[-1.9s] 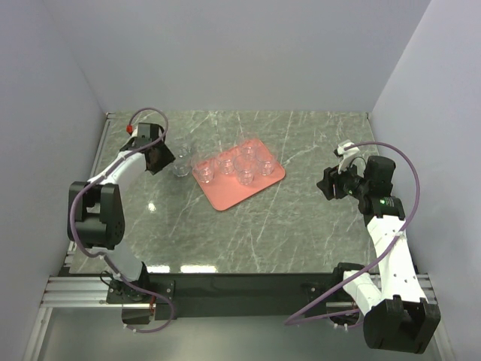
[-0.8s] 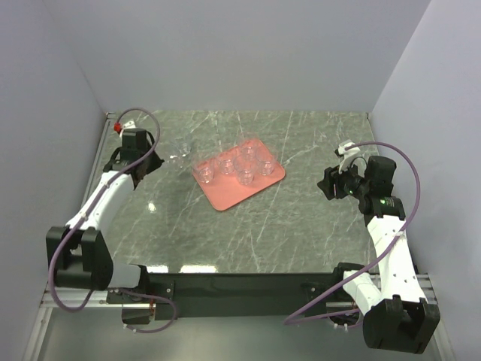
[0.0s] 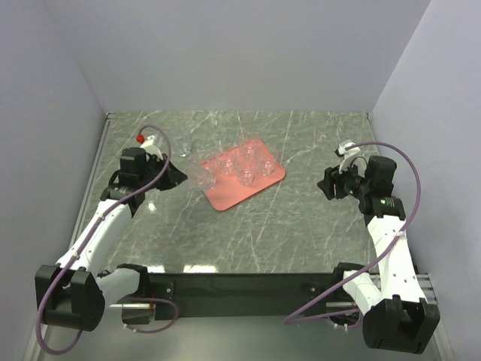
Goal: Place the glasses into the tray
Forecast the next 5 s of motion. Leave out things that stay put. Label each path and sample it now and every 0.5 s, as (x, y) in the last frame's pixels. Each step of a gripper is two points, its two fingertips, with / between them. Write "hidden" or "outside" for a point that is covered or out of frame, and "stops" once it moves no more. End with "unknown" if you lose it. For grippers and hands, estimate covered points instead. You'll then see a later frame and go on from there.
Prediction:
clear drinking glass: (201, 176) (220, 188) (231, 191) (236, 185) stops
robot's left gripper: (186, 177)/(186, 176) (213, 189)/(213, 189) (222, 188)/(222, 188) (226, 182)/(226, 182) (226, 179)/(233, 179) (216, 164)/(232, 166) (175, 151)/(192, 145) (165, 156)/(177, 147) (166, 151)/(173, 144) (169, 149)/(177, 143) (169, 147)/(178, 139)

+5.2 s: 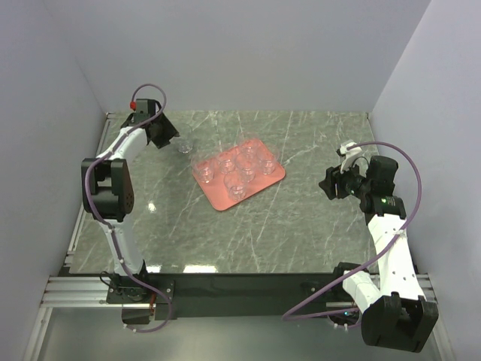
clear drinking glass: (183, 141) (186, 141) (177, 146) (179, 167) (193, 181) (206, 190) (213, 190) stops
robot's left gripper: (170, 142)/(178, 135) (174, 142)/(174, 142) (166, 149)/(166, 148) (163, 171)/(164, 171) (178, 186)/(178, 186) (196, 199)/(196, 199) (201, 191)/(201, 191) (203, 187)/(206, 186) (202, 186)/(209, 183) (175, 169)/(197, 165) (125, 170)/(152, 160)
robot's right gripper: (320, 183)/(332, 177) (320, 183)/(332, 176) (321, 183)/(333, 176) (321, 183)/(333, 176) (321, 183)/(333, 176) (321, 183)/(334, 176) (322, 183)/(334, 176) (322, 182)/(335, 176) (323, 182)/(335, 176) (329, 181)/(342, 175) (339, 176)/(362, 172)

